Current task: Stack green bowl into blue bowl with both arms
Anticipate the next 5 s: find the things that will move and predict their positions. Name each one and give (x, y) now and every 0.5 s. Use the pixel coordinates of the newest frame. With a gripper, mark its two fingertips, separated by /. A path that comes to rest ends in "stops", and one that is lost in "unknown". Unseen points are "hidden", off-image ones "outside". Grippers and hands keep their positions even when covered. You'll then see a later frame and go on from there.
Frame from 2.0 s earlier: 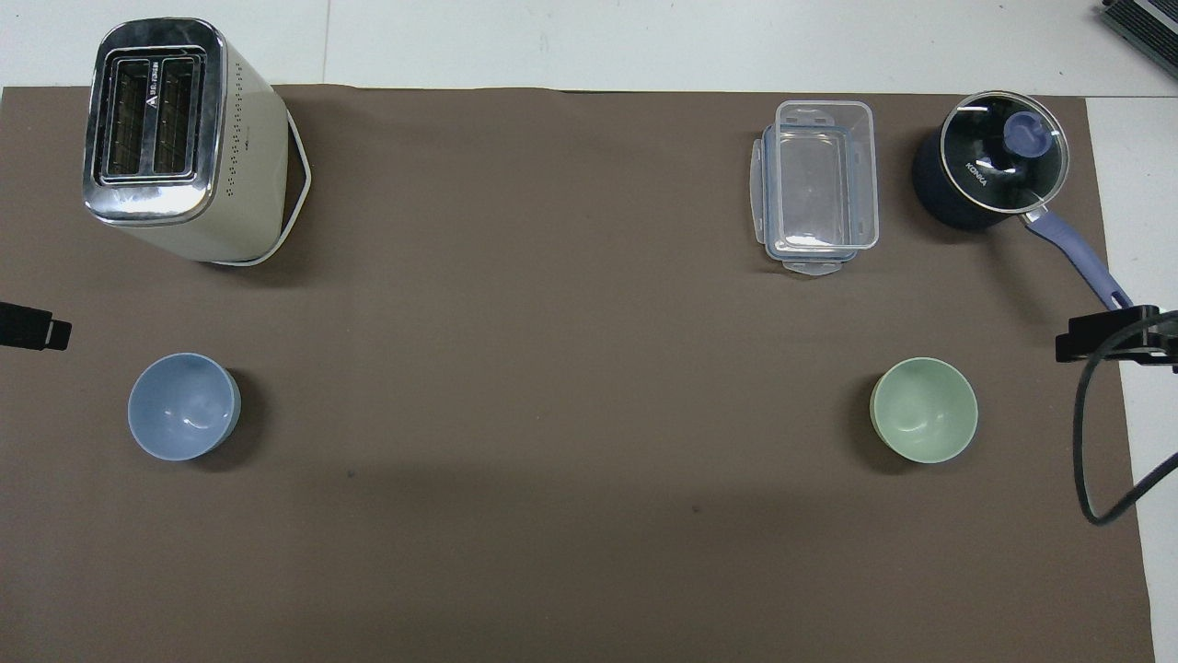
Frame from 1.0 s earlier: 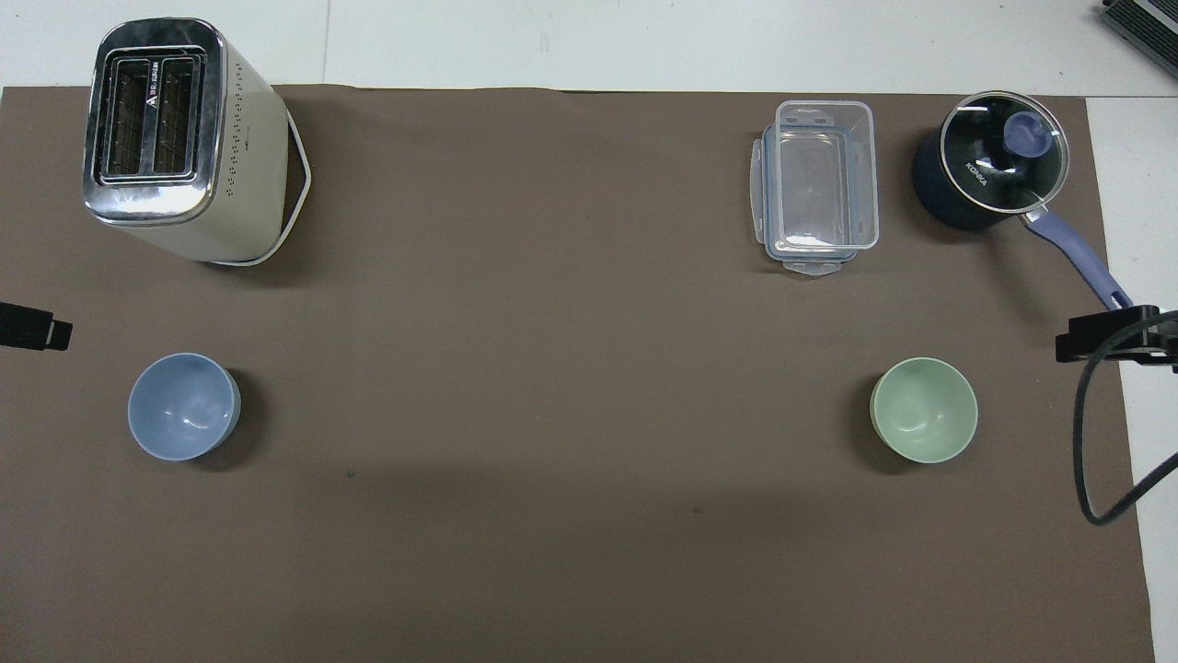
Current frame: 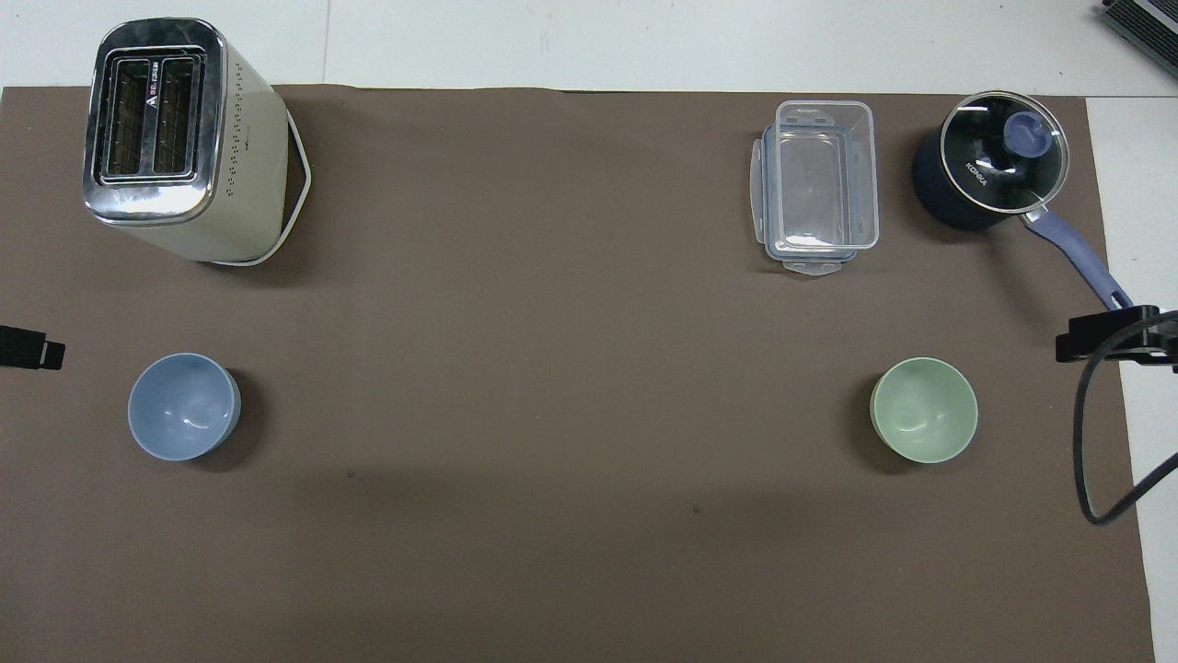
blue bowl: (182, 407) (182, 407) (182, 407) (182, 407) (182, 407) (182, 407) (182, 407) (188, 398) (188, 394) (175, 383) (179, 383)
robot's left gripper: (50, 354)/outside (64, 360)/outside (83, 383)/(5, 379) (111, 393)/(41, 391) (132, 399)/(70, 398) (157, 397)/(100, 396) (161, 397)/(125, 396) (150, 393)/(146, 393) (147, 389)/(144, 389) (133, 378)/(131, 377) (150, 374)/(147, 373)

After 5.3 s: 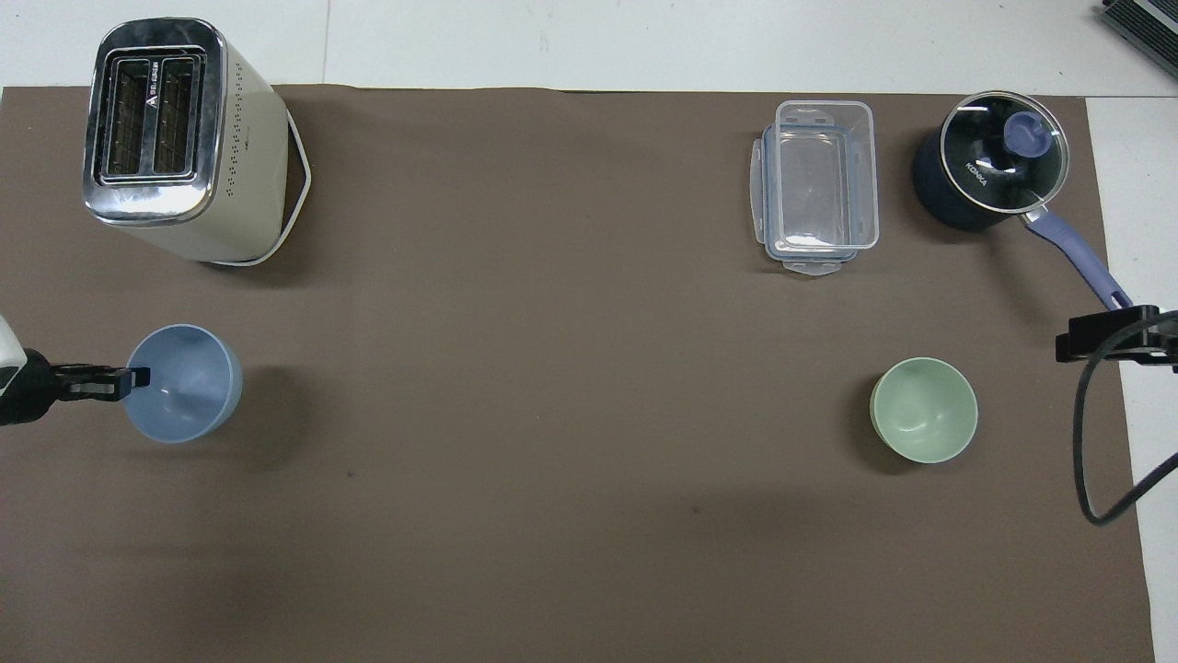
blue bowl: (182, 383) (315, 374) (475, 391) (537, 398) (552, 388) stops
robot's left gripper: (201, 371)/(199, 371) (312, 372)/(309, 372) (428, 391)/(426, 391) (499, 391)/(496, 391) (504, 388)/(501, 388) (513, 387)/(497, 388) (529, 372)/(462, 377) (413, 338)/(336, 340) (229, 288)/(133, 278) (71, 284)/outside (54, 312)/outside
robot's right gripper: (1173, 362)/(1064, 351) (1173, 362)/(1064, 351) (1173, 362)/(1064, 351) (1173, 362)/(1064, 351) (1173, 362)/(1063, 351) outside/(1083, 340) (1124, 333)/(1027, 333) (1038, 339)/(965, 347) (998, 373)/(936, 388) (986, 390)/(940, 402) (966, 398)/(963, 399)

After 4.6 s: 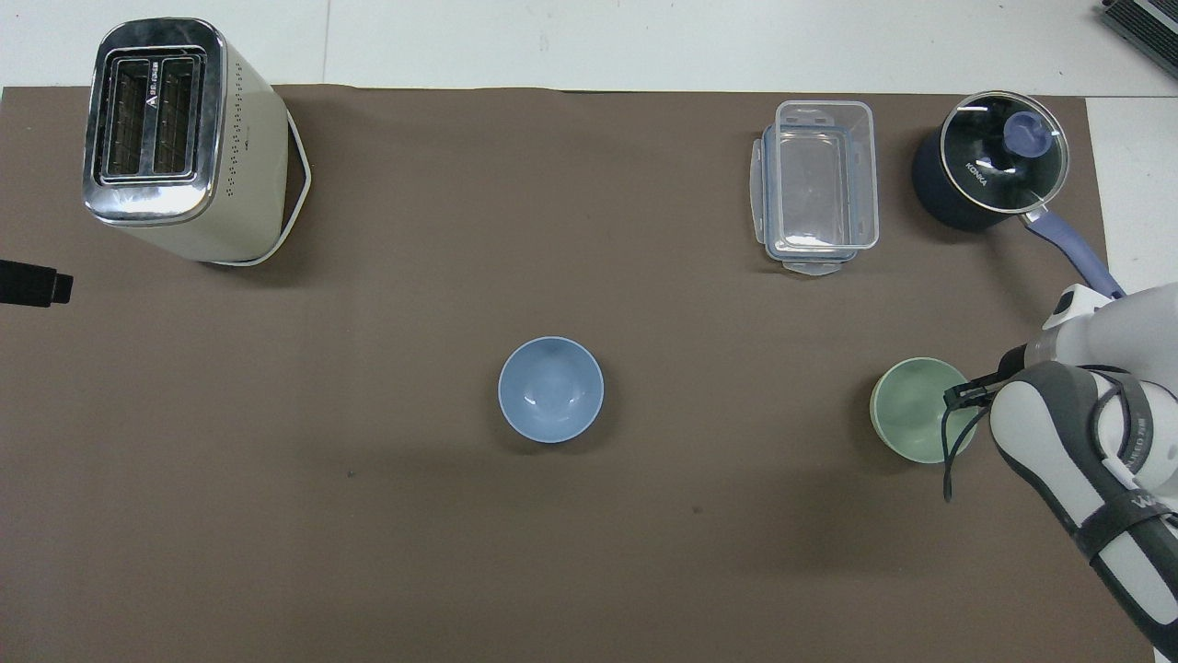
green bowl: (924, 409) (924, 409) (931, 396) (901, 364) (781, 360) (673, 358) (588, 355) (544, 356) (549, 368) (548, 378) (548, 383)
robot's left gripper: (56, 287)/outside (60, 312)/outside (60, 322)/outside (61, 325)/outside (63, 325)/outside stops
robot's right gripper: (979, 394)/(947, 402) (966, 398)/(963, 399) (978, 376)/(976, 377) (923, 344)/(920, 345) (782, 356)/(778, 356) (654, 363)/(651, 363) (592, 353)/(588, 353) (600, 370)/(597, 369) (607, 380)/(604, 380) (600, 382)/(597, 381) (603, 389)/(600, 389)

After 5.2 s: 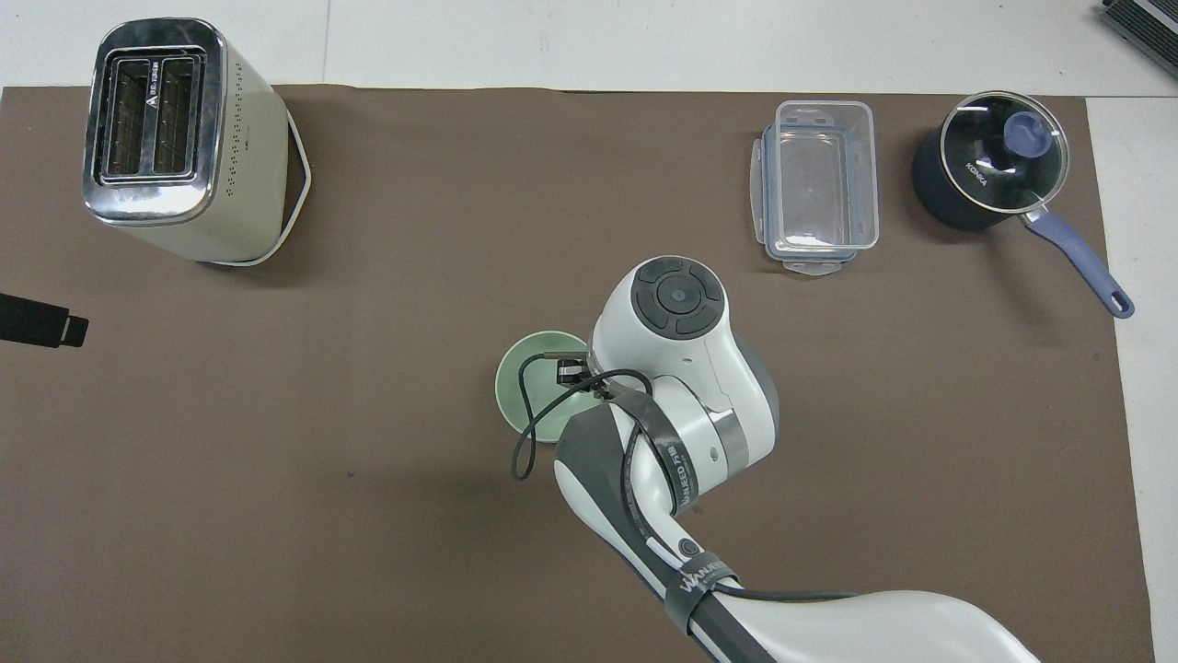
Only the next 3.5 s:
robot's right gripper: (604, 390)/(601, 389) (615, 389)/(589, 387) (644, 371)/(575, 366) (777, 294)/(702, 282) (934, 274)/(847, 255) (1063, 311)/(963, 286) (1139, 333)/(1032, 318) (1155, 345)/(1047, 338)

